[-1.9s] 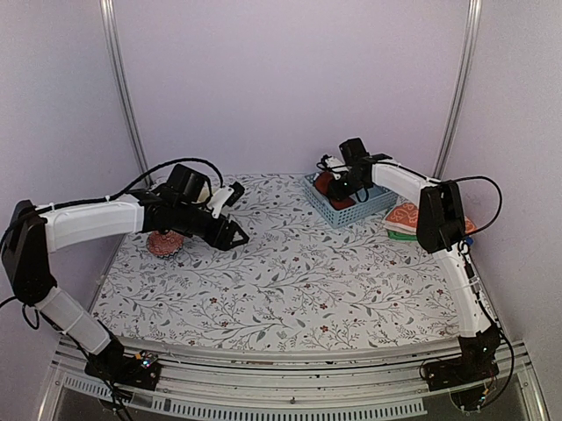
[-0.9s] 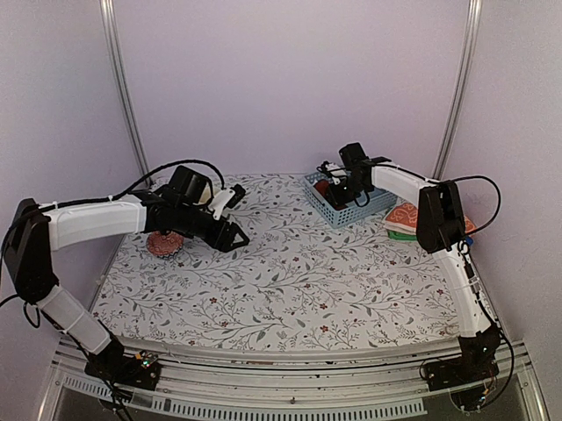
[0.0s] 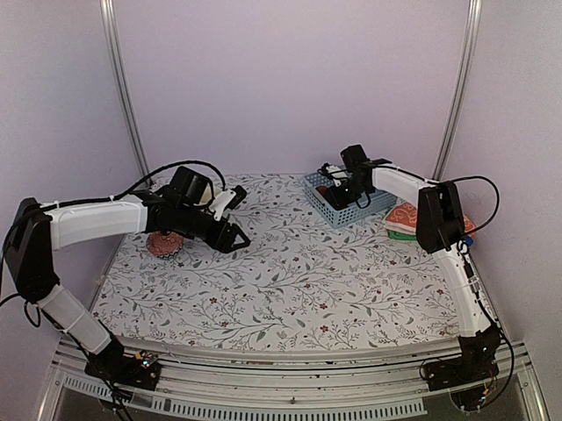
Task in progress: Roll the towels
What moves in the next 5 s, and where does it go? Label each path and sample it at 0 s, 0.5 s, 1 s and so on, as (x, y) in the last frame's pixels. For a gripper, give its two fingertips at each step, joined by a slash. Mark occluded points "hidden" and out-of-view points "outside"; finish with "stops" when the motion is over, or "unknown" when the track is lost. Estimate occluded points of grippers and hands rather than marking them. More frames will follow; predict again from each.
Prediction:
blue towel: (446, 232) (446, 232) (446, 232) (446, 232) (446, 232) (446, 232) (446, 232) (446, 232) (445, 205) (381, 191) (333, 259)
robot's left gripper: (235, 235)/(249, 243) (235, 235)/(249, 244) (235, 234)/(249, 244) (227, 220)/(250, 235) (218, 178)/(250, 189) (226, 188)/(247, 193) (232, 187)/(251, 193) (230, 191)/(249, 197) (229, 194)/(248, 200) (224, 194)/(243, 200) (218, 201)/(237, 207)
robot's right gripper: (325, 205)/(338, 200) (325, 200)/(342, 194) (327, 183)/(348, 175) (367, 188)/(386, 175) (420, 191)/(441, 182) (435, 224)/(450, 221) (439, 208)/(450, 207) (438, 205)/(446, 205) (447, 194)/(449, 194) (372, 181)/(372, 181) (355, 212)/(360, 207)

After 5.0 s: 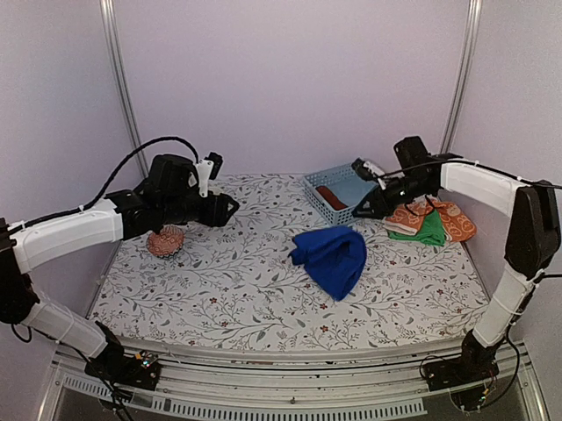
blue towel: (333, 259) (331, 269) (330, 275) (330, 275) (330, 274) (326, 263) (294, 214) (291, 253) (299, 261) stops
robot's left gripper: (218, 201)/(237, 207) (246, 233)/(259, 241) (242, 256)/(254, 260) (239, 252)/(251, 256) (239, 252)/(251, 257) (237, 251)/(249, 256) (225, 241)/(238, 246) (226, 248)/(239, 252) (227, 261)/(240, 265) (235, 217)/(248, 217) (240, 226)/(250, 226)
robot's right gripper: (355, 212)/(360, 207) (363, 236)/(367, 227) (306, 238)/(311, 230) (297, 261)/(305, 253) (293, 264)/(301, 254) (299, 255)/(300, 254) (279, 147)/(279, 147) (347, 207)/(348, 205) (375, 243)/(378, 235) (379, 250)/(386, 243) (387, 254)/(396, 248)

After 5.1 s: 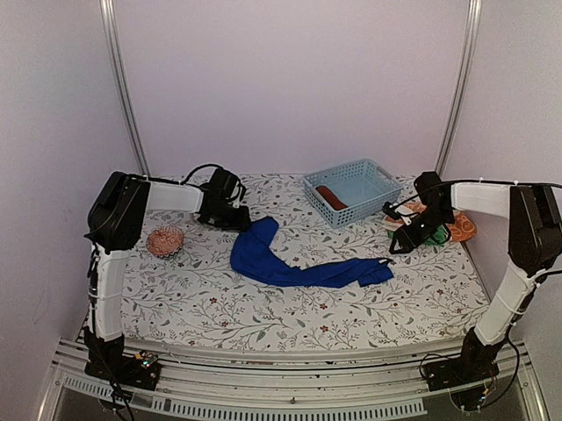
blue towel: (301, 262) (301, 262) (301, 262) (301, 262) (301, 262) (301, 262) (301, 262) (305, 256) (329, 218) (343, 220) (350, 228)
robot's left gripper: (241, 226)/(250, 226) (234, 227)/(245, 227) (253, 242)/(263, 249) (250, 255)/(260, 264) (251, 261)/(261, 271) (249, 263)/(259, 273) (248, 263)/(258, 273) (246, 264)/(256, 274) (247, 264)/(257, 274) (264, 266)/(275, 279) (284, 248)/(295, 262)
robot's right gripper: (391, 252)/(400, 246) (393, 258)/(400, 249) (388, 255)/(389, 254) (400, 200)/(407, 188) (403, 261)/(408, 250) (390, 266)/(394, 257) (384, 256)/(387, 250) (382, 252)/(382, 251) (388, 140)/(389, 139) (388, 128)/(389, 127) (410, 126)/(410, 126)

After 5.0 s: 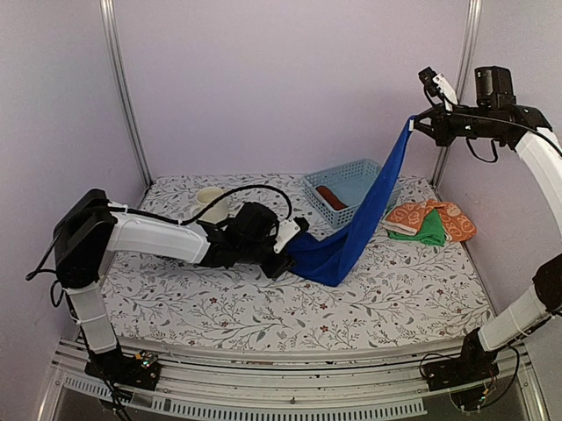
blue towel: (350, 228) (355, 229) (350, 231) (339, 234) (327, 236) (322, 254) (326, 258) (326, 258) (328, 258) (338, 249) (345, 255)
robot's left gripper: (285, 248)/(296, 263) (286, 240)/(296, 254) (313, 260)/(323, 274) (304, 262)/(308, 266) (284, 225)/(284, 225) (265, 207)/(269, 210) (247, 221)/(258, 225) (232, 267)/(244, 271) (249, 281)/(260, 284) (247, 251)/(247, 251) (207, 204)/(207, 204)
robot's right gripper: (411, 122)/(411, 122) (408, 138)/(409, 137) (407, 143)/(408, 142) (405, 146)/(407, 145) (414, 154)/(415, 153) (398, 175)/(399, 174) (397, 214)/(398, 214) (397, 213)/(398, 213) (395, 214)/(396, 214) (402, 199)/(402, 199) (428, 171)/(428, 171)

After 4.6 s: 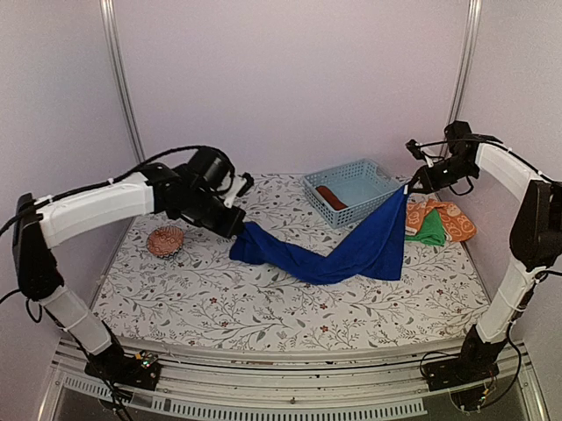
blue towel: (339, 247) (346, 257) (354, 266) stops
robot's left gripper: (241, 230)/(241, 230) (207, 209)/(207, 209) (207, 204)/(208, 204) (242, 227)/(253, 230) (223, 250)/(237, 250) (231, 250)/(242, 248) (238, 251)/(246, 250) (237, 256)/(241, 256) (237, 252)/(239, 251) (235, 261)/(239, 259) (235, 257)/(235, 257)
robot's right gripper: (408, 189)/(409, 189) (427, 174)/(428, 174) (431, 168)/(432, 168) (412, 209)/(413, 209) (412, 211)/(413, 211) stops

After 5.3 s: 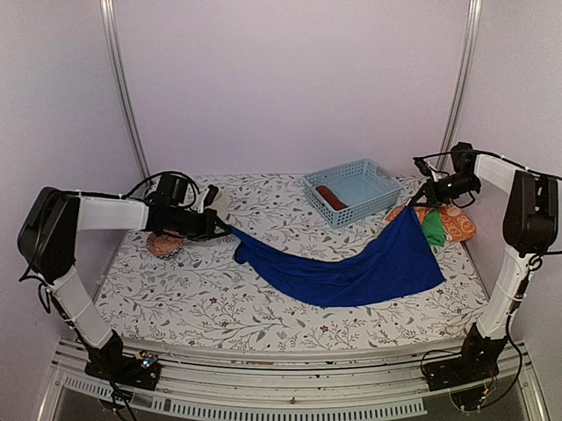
blue towel: (356, 267) (308, 193) (306, 203) (295, 248) (307, 290) (309, 278) (310, 265) stops
robot's left gripper: (230, 231)/(230, 231) (186, 147)/(186, 147) (173, 167)/(173, 167) (150, 196)/(150, 196) (204, 231)/(204, 231) (216, 223)/(216, 223) (207, 212)/(207, 211) (198, 213)/(198, 213) (199, 215)/(204, 212) (208, 248)/(211, 247) (206, 280)/(206, 280)
robot's right gripper: (412, 203)/(412, 203) (426, 140)/(427, 140) (431, 158)/(432, 158) (443, 193)/(443, 192) (415, 230)/(416, 230) (413, 218)/(414, 218) (412, 217)/(414, 217) (410, 212)/(411, 211) (409, 217)/(413, 215) (418, 268)/(422, 265) (423, 280)/(426, 277)

